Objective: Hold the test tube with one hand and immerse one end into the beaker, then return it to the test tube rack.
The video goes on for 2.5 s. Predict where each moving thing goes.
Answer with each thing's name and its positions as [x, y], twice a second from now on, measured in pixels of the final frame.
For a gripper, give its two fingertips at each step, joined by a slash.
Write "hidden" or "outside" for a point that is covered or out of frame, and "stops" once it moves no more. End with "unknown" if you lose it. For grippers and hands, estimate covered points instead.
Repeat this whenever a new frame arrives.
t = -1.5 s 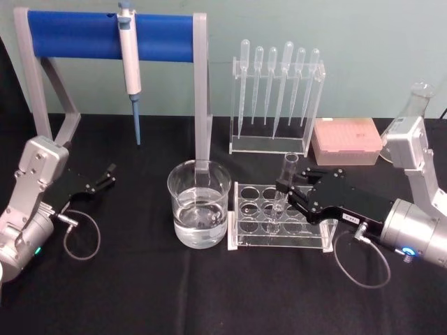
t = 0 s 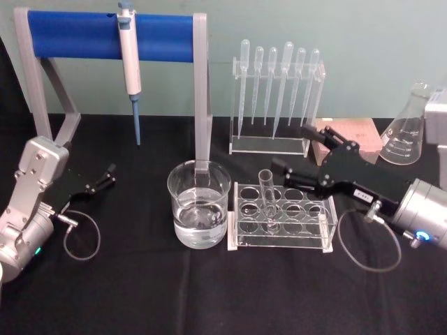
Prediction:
robot's right gripper: [274, 168]/[303, 135] [310, 121]/[348, 104] [328, 131]/[370, 122] [324, 141]/[365, 131] stops

